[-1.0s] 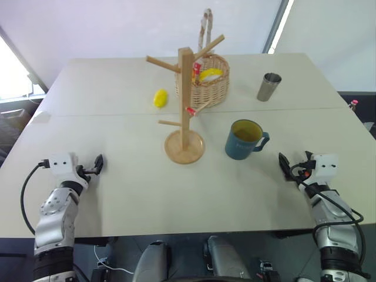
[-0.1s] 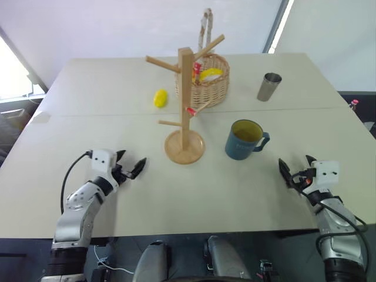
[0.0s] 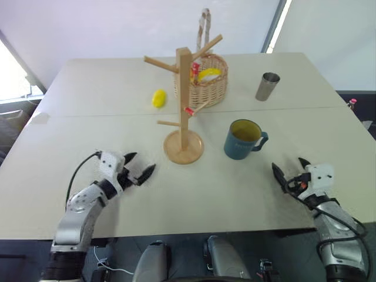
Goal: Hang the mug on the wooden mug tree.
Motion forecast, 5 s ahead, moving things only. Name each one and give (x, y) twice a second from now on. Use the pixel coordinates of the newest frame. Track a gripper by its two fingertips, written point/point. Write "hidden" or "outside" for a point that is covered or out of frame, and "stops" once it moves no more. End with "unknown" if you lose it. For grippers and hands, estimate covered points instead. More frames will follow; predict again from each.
blue mug with yellow interior: (246, 139) (246, 139) (246, 139) (225, 146) (205, 153) (196, 139) (188, 137) (185, 133) (184, 132) (196, 132) (186, 132)
left gripper: (137, 153)/(156, 164) (172, 165)/(187, 187) (176, 166)/(191, 189) (164, 153)/(181, 173) (152, 140)/(171, 158) (148, 134)/(167, 152) (153, 140)/(170, 161) (150, 141)/(166, 163) (148, 141)/(164, 163) (146, 136)/(163, 157) (126, 134)/(147, 145)
right gripper: (272, 163)/(298, 157) (262, 146)/(288, 137) (254, 146)/(277, 137) (234, 139)/(246, 131) (214, 132)/(215, 125) (207, 115)/(206, 108) (197, 112)/(196, 105) (193, 113)/(195, 99) (190, 118)/(197, 96) (209, 115)/(220, 88) (240, 127)/(257, 113)

